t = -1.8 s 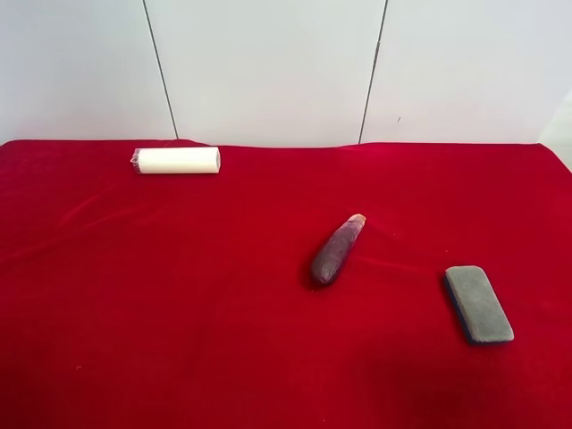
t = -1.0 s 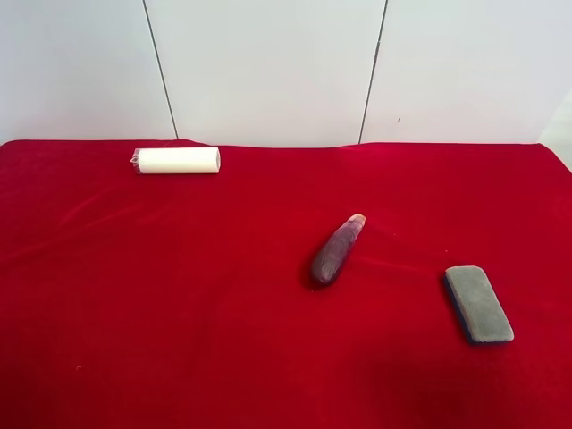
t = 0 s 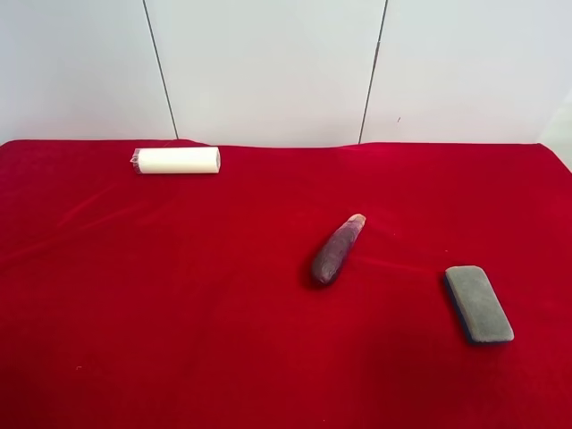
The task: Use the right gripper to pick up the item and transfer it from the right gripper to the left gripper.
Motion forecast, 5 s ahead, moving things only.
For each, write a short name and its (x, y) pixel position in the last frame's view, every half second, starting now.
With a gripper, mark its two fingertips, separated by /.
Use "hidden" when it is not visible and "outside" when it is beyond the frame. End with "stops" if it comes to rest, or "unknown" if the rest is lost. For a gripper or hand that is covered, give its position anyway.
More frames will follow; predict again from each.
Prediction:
right gripper: outside (568, 324)/(570, 320) (523, 318)/(570, 313) (484, 318)/(551, 312) (458, 324)/(525, 316) (448, 327)/(515, 319) (443, 328)/(512, 320) (442, 325)/(509, 317) (443, 320)/(508, 313) (452, 317)/(499, 312) (455, 316)/(493, 311)

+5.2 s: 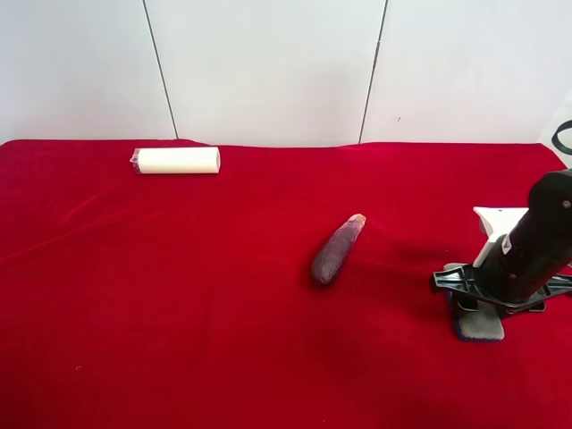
gray and blue board eraser: (473, 302) (465, 238) (407, 146) (309, 70) (248, 129) (236, 111) (235, 122) (200, 97) (167, 103) (148, 140) (150, 153)
right gripper: (454, 315)/(492, 311) (444, 248)/(476, 245) (388, 160)/(416, 155) (291, 93)/(318, 82) (234, 154)/(260, 137) (224, 145)/(251, 124) (226, 151)/(251, 130) (193, 131)/(220, 108) (162, 141)/(190, 116) (146, 177)/(173, 151) (147, 187)/(173, 163)

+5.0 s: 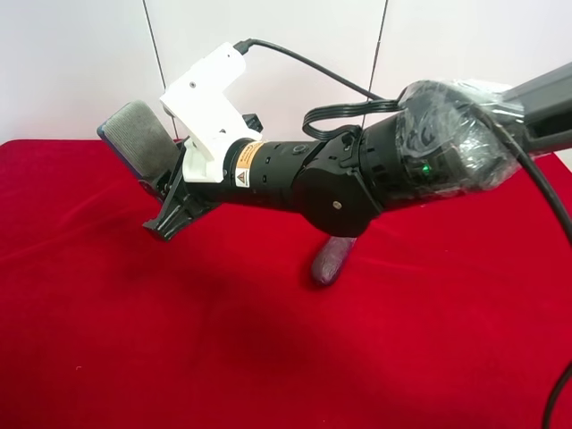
left gripper: outside outside outside outside (76, 143)/(39, 140) (128, 135)/(89, 133) (153, 124)/(113, 125) (164, 105)/(124, 110) (184, 127)/(141, 125) (184, 126)/(145, 124) (170, 127)/(147, 124)

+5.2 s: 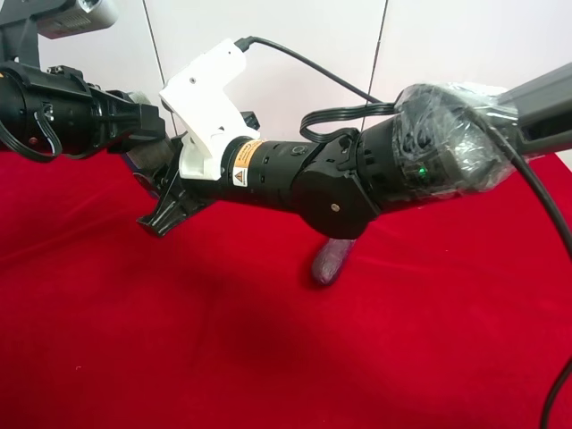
right gripper: (143, 181)/(170, 156) (143, 181)/(170, 156) (143, 181)/(170, 156) (141, 178)/(175, 154) (137, 174)/(184, 149) (134, 170)/(191, 144) (132, 168)/(192, 141) (131, 165)/(194, 139) (274, 187)/(324, 166) (423, 210)/(459, 195) (548, 230)/(570, 219)

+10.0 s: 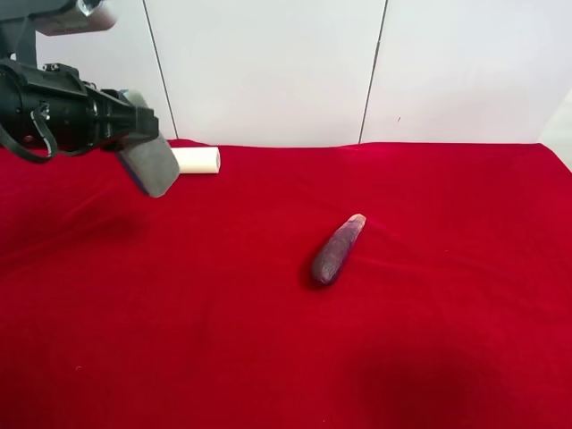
gray and blue board eraser: (147, 143) (161, 170) (171, 197) (176, 218) (192, 208) (188, 211) (187, 211) (191, 212) stops
left gripper: (158, 128)/(142, 124) (176, 162)/(161, 158) (188, 195)/(173, 189) (192, 219)/(177, 209) (207, 208)/(192, 199) (204, 211)/(189, 202) (204, 212)/(189, 202) (212, 217)/(181, 201) (217, 219)/(171, 197) (197, 208)/(149, 181) (177, 197)/(127, 165)

